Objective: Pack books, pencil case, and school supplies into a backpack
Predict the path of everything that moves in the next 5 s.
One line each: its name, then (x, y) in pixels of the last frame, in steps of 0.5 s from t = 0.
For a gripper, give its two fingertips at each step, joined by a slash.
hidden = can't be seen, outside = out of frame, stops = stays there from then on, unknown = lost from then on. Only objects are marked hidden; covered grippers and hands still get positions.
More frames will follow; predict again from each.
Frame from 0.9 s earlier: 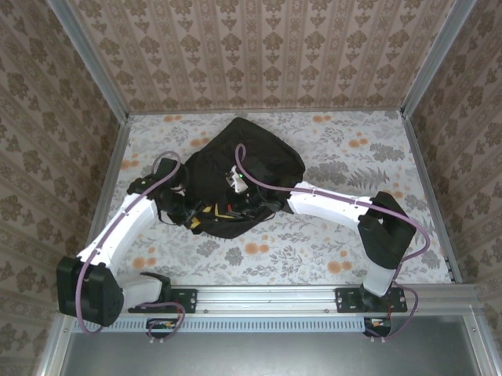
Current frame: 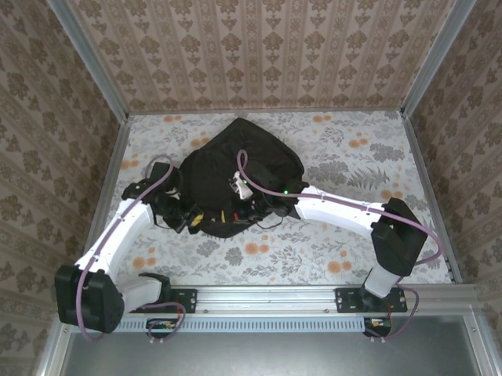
robot's right gripper: (223, 219)/(224, 219) (230, 217)/(231, 217) (220, 214)/(221, 214) (223, 225)/(229, 226) (217, 220)/(226, 222) (218, 223)/(221, 224) (224, 218)/(224, 218) (227, 220)/(227, 220) (239, 218)/(239, 218) (249, 216)/(249, 216) (249, 209)/(262, 208)

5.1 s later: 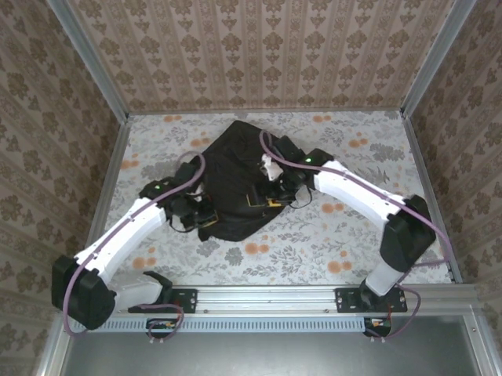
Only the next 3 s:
black backpack: (245, 179) (280, 182) (284, 182) (289, 182) stops
robot's left gripper: (215, 218)/(215, 218) (276, 224)/(281, 224) (277, 207)/(299, 209) (163, 170)/(190, 166) (141, 198)/(167, 190) (150, 176)/(177, 173) (150, 176)/(177, 173)
robot's right gripper: (251, 203)/(266, 203) (318, 166)/(335, 173) (330, 165)/(356, 176) (332, 170)/(362, 170) (342, 178)/(370, 180) (341, 169)/(369, 171) (340, 171)/(367, 172)

